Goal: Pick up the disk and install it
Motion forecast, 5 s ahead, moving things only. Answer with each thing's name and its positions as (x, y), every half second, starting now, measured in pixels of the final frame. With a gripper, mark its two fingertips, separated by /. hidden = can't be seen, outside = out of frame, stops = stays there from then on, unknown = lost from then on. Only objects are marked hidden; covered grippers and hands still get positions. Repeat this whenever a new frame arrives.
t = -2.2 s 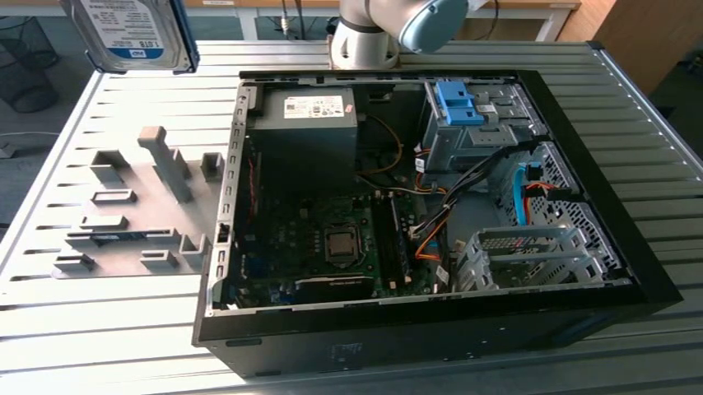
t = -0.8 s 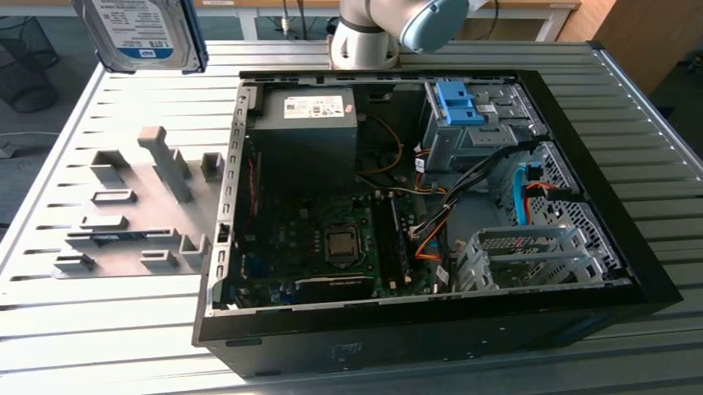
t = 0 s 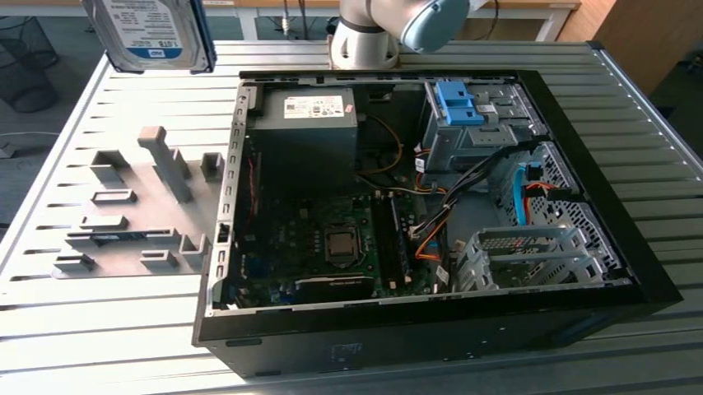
hard disk in blue caddy: (146, 10) (159, 10) (169, 10) (176, 10) (182, 10) (187, 10) (194, 10) (202, 10) (210, 10) (224, 10) (240, 10)

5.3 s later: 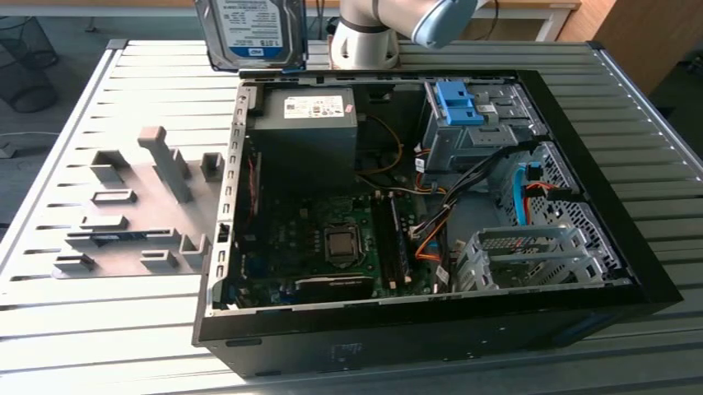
hard disk in blue caddy: (249, 10) (249, 11) (249, 12) (248, 13) (248, 16) (246, 23) (249, 26) (264, 26) (281, 27) (294, 29) (296, 38)
gripper: outside outside outside outside outside outside outside outside outside outside outside/(264, 5)

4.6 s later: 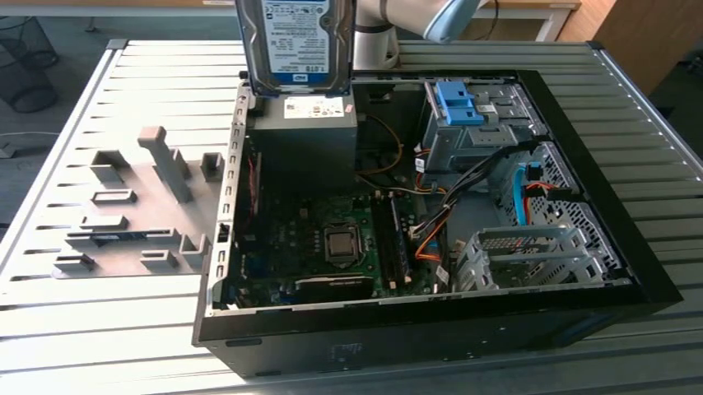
hard disk in blue caddy: (297, 30) (296, 40) (296, 51) (311, 56) (331, 60) (348, 64) (358, 68) (363, 76) (365, 84) (374, 86) (378, 87)
gripper: outside outside/(264, 7) (266, 6)/(263, 21) (272, 15)/(270, 31) (298, 18)/(297, 34) (322, 21)/(323, 37) (331, 25)/(332, 41) (332, 37)/(334, 54) (333, 47)/(335, 65) (343, 49)/(345, 67) (346, 49)/(348, 67)

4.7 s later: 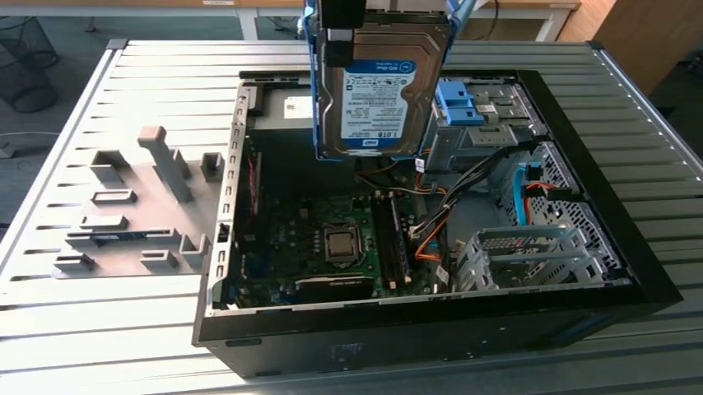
hard disk in blue caddy: (378, 87) (378, 87) (378, 87) (379, 90) (380, 95) (380, 101) (381, 103) (382, 104) (382, 105) (390, 107) (405, 109)
gripper: (346, 49)/(348, 67) (346, 50)/(348, 68) (346, 50)/(348, 68) (346, 51)/(349, 68) (347, 57)/(350, 75) (348, 64)/(351, 84) (349, 68)/(351, 87) (349, 68)/(351, 87) (349, 68)/(351, 87) (351, 69)/(353, 89) (368, 70)/(371, 90)

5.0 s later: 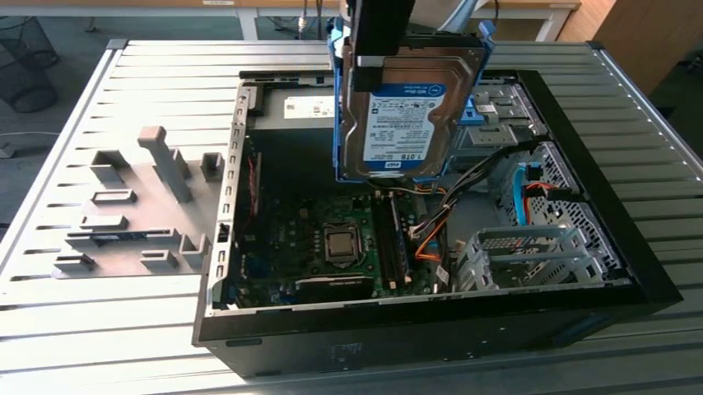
hard disk in blue caddy: (405, 109) (409, 115) (412, 123) (415, 133) (417, 131) (424, 132) (442, 135) (460, 138) (475, 143) (488, 150) (501, 156)
gripper: (368, 70)/(371, 90) (373, 74)/(377, 95) (375, 83)/(379, 105) (378, 94)/(382, 117) (378, 96)/(383, 119) (379, 93)/(384, 116) (394, 100)/(400, 123) (421, 100)/(429, 123) (442, 100)/(451, 123) (449, 108)/(458, 132) (458, 119)/(468, 144)

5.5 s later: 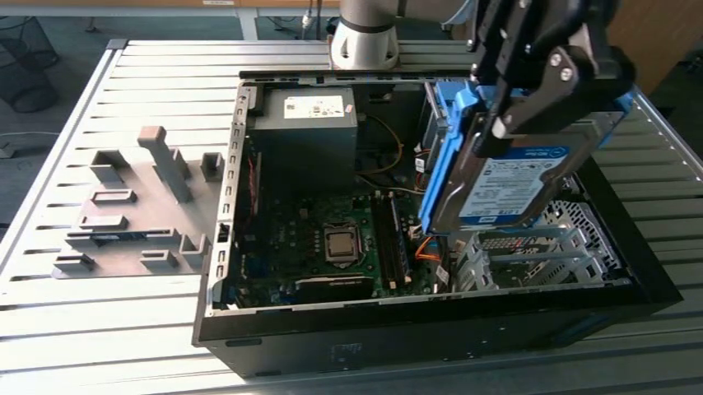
hard disk in blue caddy: (514, 162) (531, 166) (549, 169) (561, 172) (566, 176) (570, 181) (572, 183) (572, 185) (570, 188) (567, 190) (564, 193)
gripper: (482, 124)/(494, 149) (509, 127)/(522, 152) (530, 130)/(545, 155) (539, 135)/(553, 159) (545, 140)/(560, 164) (550, 143)/(564, 168) (555, 146)/(570, 171) (554, 149)/(569, 173) (552, 152)/(566, 176) (550, 154)/(565, 178) (549, 157)/(563, 181)

